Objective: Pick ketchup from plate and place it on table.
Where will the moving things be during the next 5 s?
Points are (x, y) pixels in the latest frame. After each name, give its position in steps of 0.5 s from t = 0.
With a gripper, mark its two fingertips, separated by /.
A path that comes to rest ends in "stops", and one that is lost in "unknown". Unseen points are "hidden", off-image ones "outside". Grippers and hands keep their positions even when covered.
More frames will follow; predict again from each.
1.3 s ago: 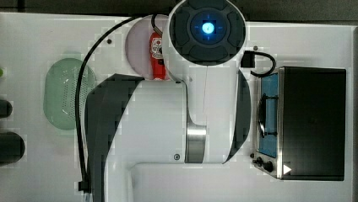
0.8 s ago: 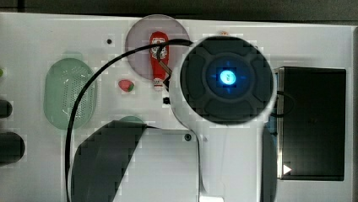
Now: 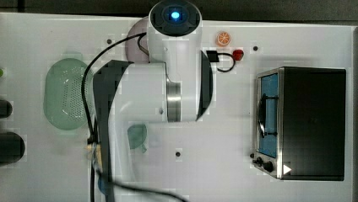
red ketchup bottle: hidden hidden hidden hidden hidden hidden hidden hidden (199, 63) (199, 108) hidden
robot gripper: (156, 52)/(191, 55) (153, 55)/(183, 50) (151, 58)/(177, 51) (150, 61)/(172, 54) (150, 63)/(168, 55) (154, 54)/(172, 46) (158, 45)/(176, 38) (165, 38)/(184, 32) (192, 74)/(211, 71) (193, 109)/(209, 107) (191, 108)/(210, 106)

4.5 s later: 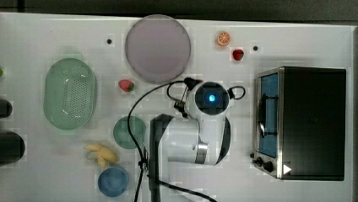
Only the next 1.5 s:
robot gripper: (193, 109)/(209, 107) (191, 108)/(210, 106) (188, 106)/(212, 105) (186, 104)/(214, 104)

